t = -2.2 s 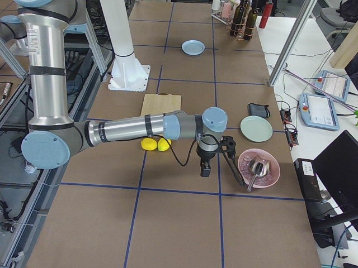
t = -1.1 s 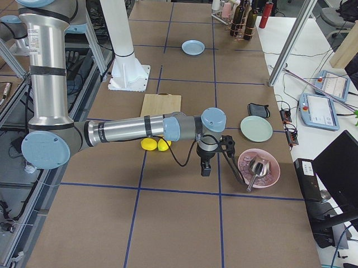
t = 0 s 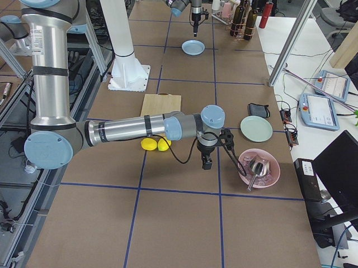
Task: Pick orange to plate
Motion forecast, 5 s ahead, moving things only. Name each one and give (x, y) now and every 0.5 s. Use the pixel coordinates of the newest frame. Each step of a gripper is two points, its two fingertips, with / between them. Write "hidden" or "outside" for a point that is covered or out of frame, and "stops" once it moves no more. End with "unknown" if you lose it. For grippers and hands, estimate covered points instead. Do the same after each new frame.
light blue plate: (193, 47) (193, 47) (193, 47) (195, 54) (198, 63) (199, 71) (198, 75) (197, 79) stops
robot's left gripper: (196, 34)/(194, 38) (193, 39)/(192, 43) (192, 42)/(192, 44) (193, 43)/(192, 43) (197, 49)/(197, 49) (196, 67)/(196, 67) (194, 73)/(194, 73) (193, 71)/(194, 73) stops
robot's right gripper: (201, 150)/(204, 167) (201, 150)/(204, 167) (200, 149)/(204, 167) (201, 149)/(204, 166) (201, 149)/(205, 166) (201, 149)/(205, 166) (201, 148)/(205, 165) (201, 139)/(204, 155) (202, 124)/(202, 139) (201, 117)/(201, 131) (201, 121)/(201, 133)

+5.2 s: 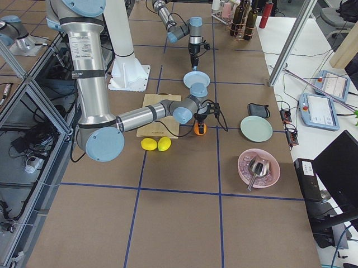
orange: (200, 129) (200, 129) (202, 113) (203, 96) (205, 79) (201, 78) (199, 79) stops
robot's left gripper: (193, 70)/(194, 72) (193, 69)/(194, 71) (193, 68)/(195, 69) (192, 57)/(193, 58) (191, 48)/(192, 48) (191, 48)/(193, 48) (191, 48)/(193, 49) (191, 48)/(193, 49) (191, 48)/(193, 49) (194, 46)/(195, 46) (199, 30)/(199, 32)
robot's right gripper: (201, 121)/(201, 133) (200, 123)/(201, 136) (199, 125)/(199, 136) (203, 105)/(202, 114) (205, 77)/(202, 85) (202, 76)/(199, 84) (200, 77)/(197, 84) (198, 77)/(195, 85) (198, 76)/(194, 85) (200, 71)/(196, 81) (208, 80)/(205, 93)

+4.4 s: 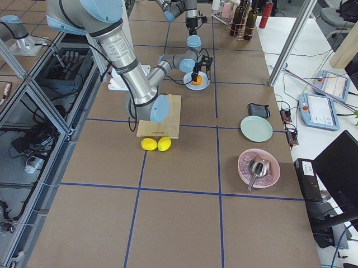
robot's left gripper: (193, 47)/(194, 48) (197, 36)/(197, 38) (206, 14)/(204, 16) outside outside outside outside outside outside outside outside
robot's right gripper: (199, 72)/(195, 82) (206, 75)/(202, 87) (210, 104)/(210, 118) (204, 145)/(208, 163) (200, 155)/(205, 175) (200, 155)/(206, 174) (200, 156)/(205, 176) (197, 161)/(203, 180) (199, 164)/(206, 183) (201, 165)/(207, 184) (200, 161)/(207, 180)

